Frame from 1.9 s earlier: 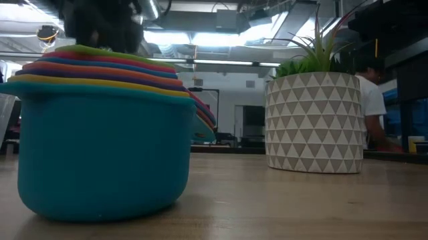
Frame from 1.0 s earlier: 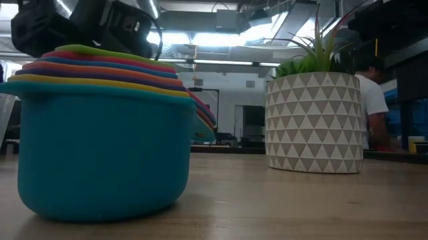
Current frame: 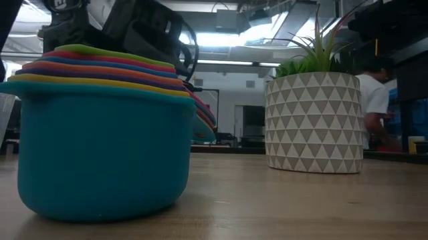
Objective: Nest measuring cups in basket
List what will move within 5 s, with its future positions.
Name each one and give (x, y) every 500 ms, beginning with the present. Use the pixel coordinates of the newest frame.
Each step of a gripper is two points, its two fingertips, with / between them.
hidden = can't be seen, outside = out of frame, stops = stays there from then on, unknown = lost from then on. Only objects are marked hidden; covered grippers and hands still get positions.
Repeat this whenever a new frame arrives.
stack of colorful measuring cups: (104, 132) (104, 132) (104, 132) (90, 132) (90, 132) (89, 131) (89, 130) (85, 127) (79, 108) (75, 28) (75, 3)
robot's left gripper: (160, 140)/(181, 75) (157, 147)/(181, 78) (173, 144)/(200, 72) (194, 146)/(221, 56) (193, 147)/(220, 56) (194, 144)/(218, 59) (197, 133)/(215, 71) (200, 121)/(211, 84) (200, 115)/(208, 88) (204, 32)/(211, 4) outside

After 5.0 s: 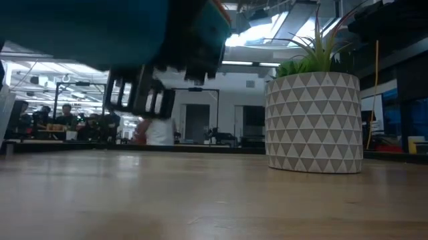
stack of colorful measuring cups: (75, 3) hidden hidden hidden hidden (0, 10) (0, 52) (0, 61) (0, 62) (0, 41) (0, 23)

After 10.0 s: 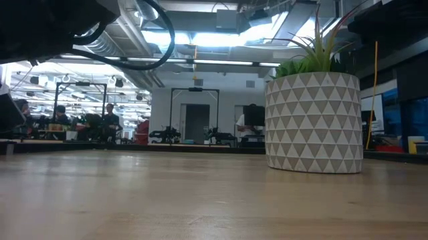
robot's left gripper: outside outside outside outside outside outside outside outside outside (115, 105)/(88, 72) (231, 10)/outside

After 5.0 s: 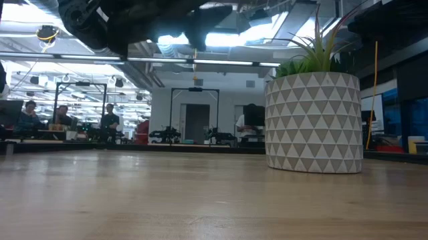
robot's left gripper: (231, 10)/outside outside outside (118, 17)/(104, 5) (107, 37)/(93, 27) (108, 45)/(94, 37) (113, 44)/(100, 36) (113, 46)/(100, 38) (111, 53)/(96, 45) (116, 61)/(105, 54) (116, 64)/(106, 58)
robot's right gripper: (364, 24)/(348, 33) (364, 24)/(348, 33) (361, 1)/(345, 13) outside outside/(365, 8) (362, 27)/(352, 37) (352, 34)/(344, 43) (336, 59)/(331, 62) (329, 68)/(326, 70) stops

